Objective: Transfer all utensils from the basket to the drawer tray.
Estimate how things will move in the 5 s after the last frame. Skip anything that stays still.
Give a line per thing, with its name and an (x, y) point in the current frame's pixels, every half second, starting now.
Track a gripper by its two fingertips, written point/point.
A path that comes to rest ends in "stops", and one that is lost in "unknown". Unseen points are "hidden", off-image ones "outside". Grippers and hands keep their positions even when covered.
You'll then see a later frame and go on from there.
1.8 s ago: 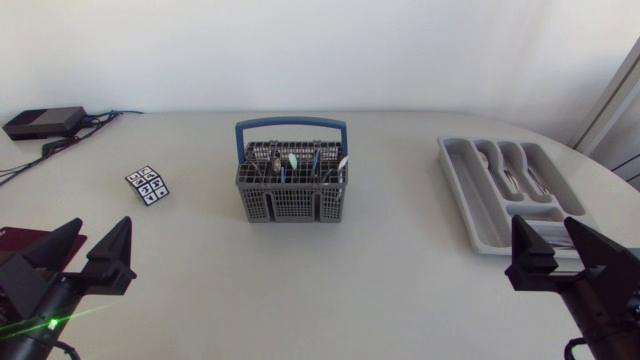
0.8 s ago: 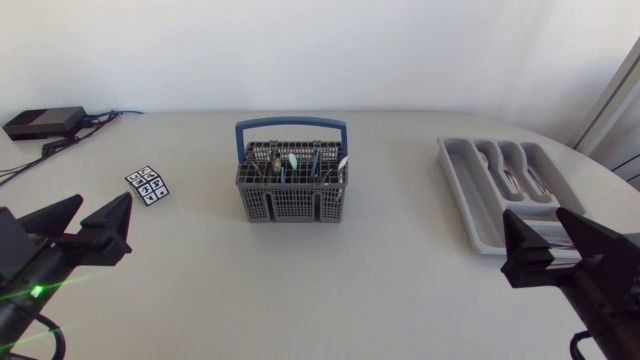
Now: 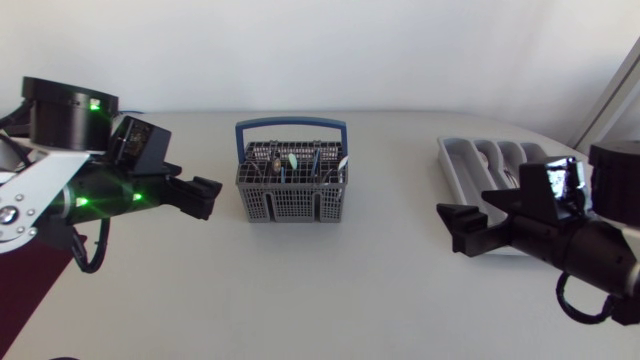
blue straw: (284, 188) (284, 188) (284, 188) (284, 188) (284, 188) (283, 180) (293, 174) (306, 169) (313, 171) (320, 174) (327, 178)
robot's left gripper: (182, 169)/(224, 187) (244, 157)/(277, 187) (267, 171)/(289, 196) (277, 169)/(293, 186) (286, 165)/(290, 170) (290, 149)/(290, 150) (275, 77)/(276, 78) (302, 107)/(302, 107) (328, 122)/(329, 122) (333, 122)/(333, 122) (332, 91)/(343, 89)
robot's right gripper: (433, 210)/(481, 197) (390, 242)/(424, 212) (372, 244)/(402, 214) (370, 244)/(400, 214) (368, 246)/(397, 216) (365, 248)/(394, 216) (372, 240)/(403, 206) (356, 210)/(387, 178) (324, 212)/(348, 187) (326, 209)/(333, 202) (327, 214)/(328, 213)

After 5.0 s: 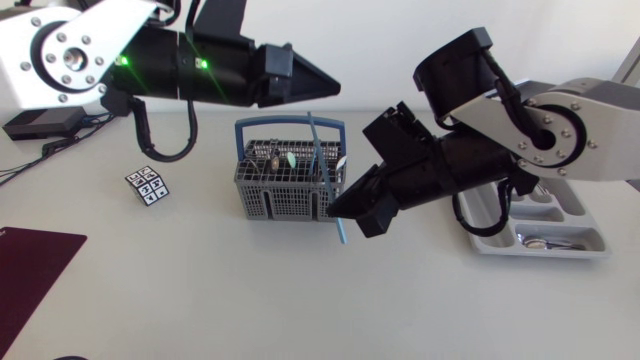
blue straw: (327, 178) (409, 174) (491, 171) (484, 199) (481, 211) stops
blue straw: (312, 176) (312, 176) (312, 176) hidden hidden hidden hidden (309, 129) (314, 106) (335, 140) (343, 158)
robot's left gripper: (332, 91)/(343, 89) (282, 50)/(304, 48) (302, 132)/(322, 148) (309, 152)/(326, 172) (306, 148)/(323, 165) (315, 156)/(322, 163) (320, 152)/(321, 152) (315, 98)/(316, 98) (318, 63)/(318, 63) (339, 110)/(339, 110) (343, 113)/(343, 113)
robot's right gripper: (327, 214)/(328, 213) (418, 187)/(419, 186) (484, 194)/(485, 194) (484, 213)/(489, 213) (465, 208)/(495, 208) (458, 201)/(491, 200) (452, 197)/(485, 194) (440, 196)/(473, 190) (397, 182)/(430, 164) (347, 189)/(374, 167) (341, 191)/(354, 180)

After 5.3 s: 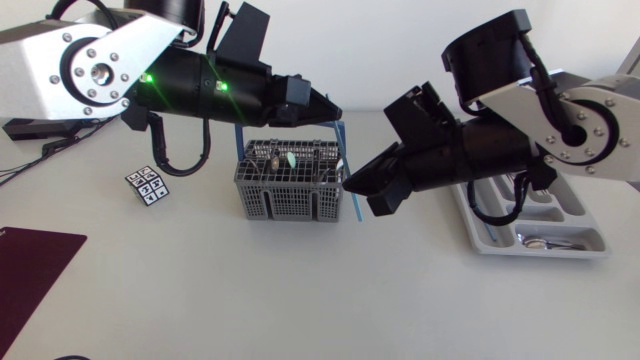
blue straw: (344, 158) (355, 171) (461, 171) (492, 193) (482, 216) stops
robot's left gripper: (343, 113)/(343, 113) (310, 49)/(332, 40) (301, 88)/(327, 92) (313, 126)/(339, 141) (314, 155)/(336, 175) (317, 163)/(336, 184) (317, 164)/(326, 173) (322, 171)/(323, 172) (326, 147)/(327, 148) (320, 114)/(320, 114) (332, 141)/(332, 142)
robot's right gripper: (342, 189)/(345, 186) (356, 199)/(357, 198) (454, 192)/(455, 192) (487, 208)/(488, 208) (476, 213)/(501, 212) (466, 207)/(499, 205) (462, 202)/(496, 199) (461, 204)/(496, 201) (460, 204)/(494, 200) (445, 185)/(479, 176) (388, 192)/(418, 165)

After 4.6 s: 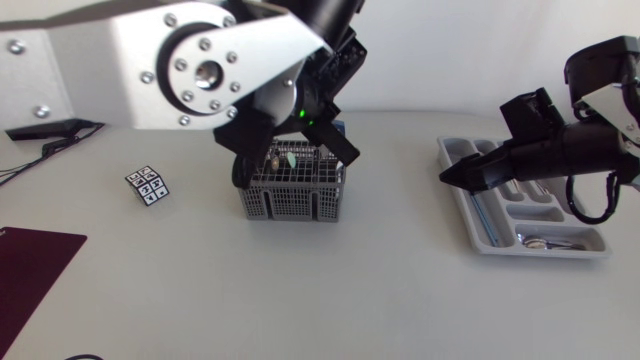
metal spoon: hidden hidden (365, 192) (366, 195) (369, 200) (431, 211) (498, 222) (544, 227) (561, 232) (551, 242) (547, 241)
robot's left gripper: (317, 105)/(317, 105) (340, 148)/(340, 148) (349, 163)/(349, 163) (349, 163)/(349, 163) (339, 145)/(358, 149) (294, 113)/(321, 115) (290, 123)/(318, 126) (294, 141)/(320, 148) (298, 145)/(324, 153) (300, 154)/(325, 163) (317, 153)/(341, 167)
robot's right gripper: (437, 181)/(471, 169) (378, 193)/(408, 165) (349, 201)/(372, 178) (358, 196)/(363, 190) (362, 207)/(362, 207) (423, 216)/(423, 216) (482, 234)/(482, 234) (544, 230)/(544, 230) (561, 233)/(561, 233) (556, 246)/(558, 229) (509, 233)/(515, 210)

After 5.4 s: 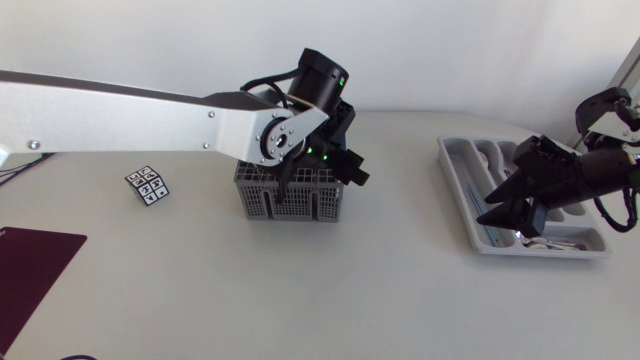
white plastic spoon: hidden hidden hidden hidden hidden hidden (362, 152) (362, 152) (361, 153) (425, 170) (502, 196)
robot's left gripper: (329, 146)/(353, 162) (332, 153)/(350, 165) (341, 162)/(343, 163) (340, 149)/(340, 149) (341, 114)/(341, 114) (341, 118)/(341, 118) (353, 127)/(353, 127) (353, 126)/(353, 126) (346, 127)/(353, 129) (302, 99)/(324, 102) (279, 122)/(300, 126)
robot's right gripper: (475, 225)/(484, 204) (464, 225)/(474, 203) (463, 225)/(473, 203) (460, 232)/(470, 209) (453, 236)/(462, 212) (425, 226)/(437, 200) (364, 176)/(384, 154) (352, 156)/(365, 145) (354, 153)/(355, 152) (392, 180)/(393, 179) (503, 192)/(503, 192)

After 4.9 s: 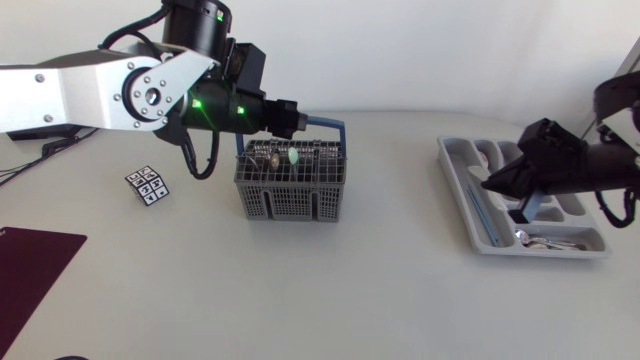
white plastic spoon: (488, 188) (536, 219) (545, 232) (548, 236) (550, 241) stops
robot's left gripper: (283, 116)/(305, 120) (269, 135)/(290, 141) (266, 143)/(286, 151) (265, 146)/(286, 154) (265, 145)/(286, 152) (268, 149)/(288, 158) (269, 152)/(288, 161) (271, 161)/(290, 169) (268, 154)/(288, 160) (235, 159)/(254, 162) (237, 153)/(258, 154)
robot's right gripper: (479, 187)/(480, 187) (533, 215)/(533, 215) (532, 231)/(534, 227) (516, 223)/(532, 192) (395, 186)/(414, 160) (348, 172)/(352, 168) (335, 179)/(335, 179) (333, 166)/(340, 159) (334, 177)/(354, 159) (335, 185)/(357, 165) (334, 184)/(356, 164)

